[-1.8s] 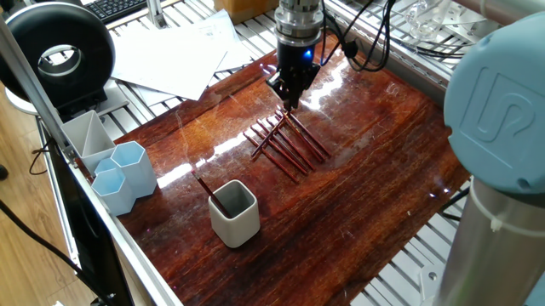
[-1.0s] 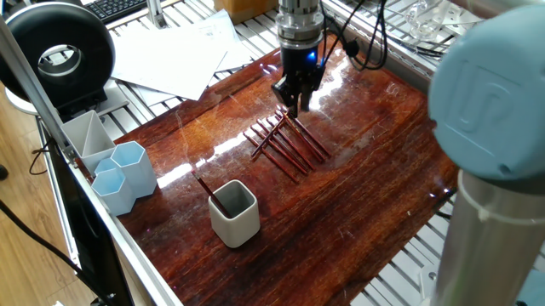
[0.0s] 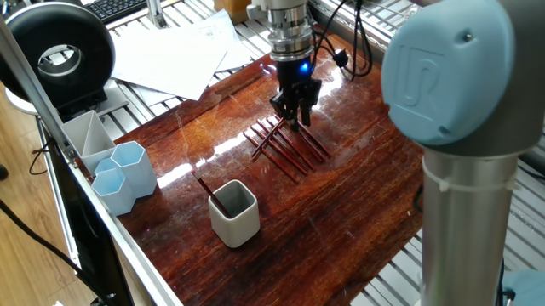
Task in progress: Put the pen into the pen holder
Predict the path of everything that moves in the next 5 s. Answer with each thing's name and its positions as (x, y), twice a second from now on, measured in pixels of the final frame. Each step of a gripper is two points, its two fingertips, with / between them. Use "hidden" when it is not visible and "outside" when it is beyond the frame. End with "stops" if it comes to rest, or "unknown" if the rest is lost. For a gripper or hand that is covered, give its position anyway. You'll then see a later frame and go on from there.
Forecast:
gripper: (294, 131)/(306, 125) (295, 133)/(306, 127) (294, 133)/(304, 127) (293, 132)/(303, 126) (296, 129)/(300, 127) (299, 125)/(301, 124) (295, 124)/(303, 120) (289, 126)/(302, 119) (288, 127)/(304, 117) stops

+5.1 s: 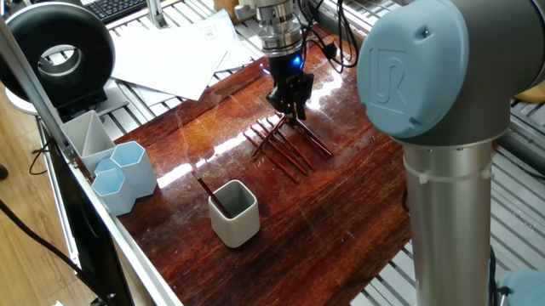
gripper: (287, 126)/(306, 114) (287, 127)/(304, 116) (287, 127)/(302, 118) (288, 126)/(302, 118) (289, 126)/(301, 119) (290, 125)/(299, 120) (289, 125)/(298, 120) (288, 124)/(298, 119) (288, 123)/(297, 119) (289, 123)/(295, 120) (291, 120)/(292, 119)

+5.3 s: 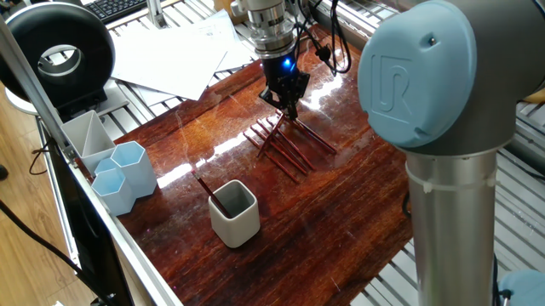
dark red pencil: (307, 129) (307, 128) (305, 125) (301, 120) (297, 118) (292, 117) (288, 114) (264, 122) (257, 121) (234, 119) (205, 116)
gripper: (291, 118)/(292, 118) (293, 114)/(294, 114) (290, 110)/(291, 110) (286, 104)/(286, 103) (283, 101)/(284, 100) (275, 101)/(275, 101) (271, 96)/(272, 96) (251, 103)/(251, 103) (241, 102)/(242, 102) (213, 97)/(213, 96) (188, 96)/(188, 95)

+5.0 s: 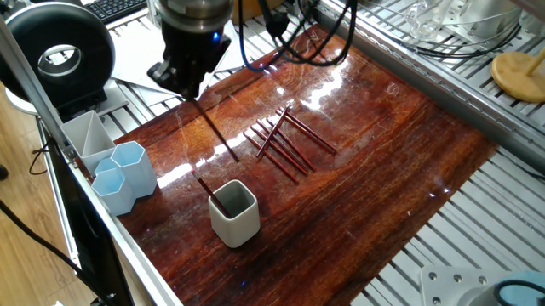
dark red pencil: (205, 116) (194, 124) (193, 131) (199, 137) (207, 145) (208, 158) (208, 156) (209, 154) (207, 155) (206, 156) (209, 159)
gripper: (188, 96)/(188, 95) (180, 106)/(181, 105) (182, 116)/(183, 116) (190, 125)/(191, 125) (195, 130)/(195, 129) (194, 139)/(194, 139) (191, 137)/(191, 136) (197, 137)/(197, 136) (196, 138)/(196, 138) (194, 140)/(195, 140) (200, 147)/(201, 146)

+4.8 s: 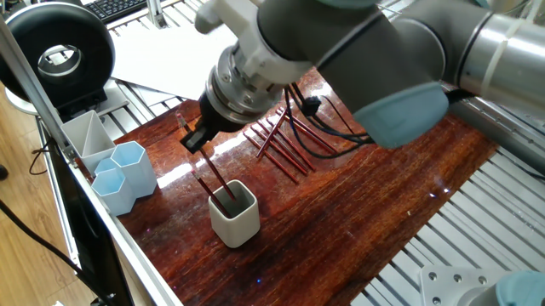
dark red pencil: (207, 157) (212, 169) (218, 208) (215, 204) stops
gripper: (197, 143)/(197, 143) (201, 152)/(206, 147) (199, 166)/(217, 150) (216, 165)/(229, 153) (251, 143)/(262, 133) (273, 123)/(283, 114) (282, 114)/(295, 106) (289, 88)/(303, 79) (287, 87)/(297, 81) (281, 84)/(298, 78) (272, 71)/(292, 67)

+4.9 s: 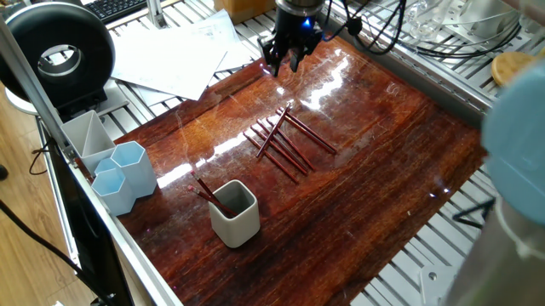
gripper: (272, 74)/(291, 70) (277, 70)/(295, 68) (280, 75)/(297, 73) (274, 79)/(290, 78) (270, 83)/(282, 82) (270, 84)/(281, 82) (269, 89)/(278, 88) (267, 90)/(278, 90) (262, 88)/(283, 87) (266, 92)/(288, 92) (262, 94)/(283, 94)

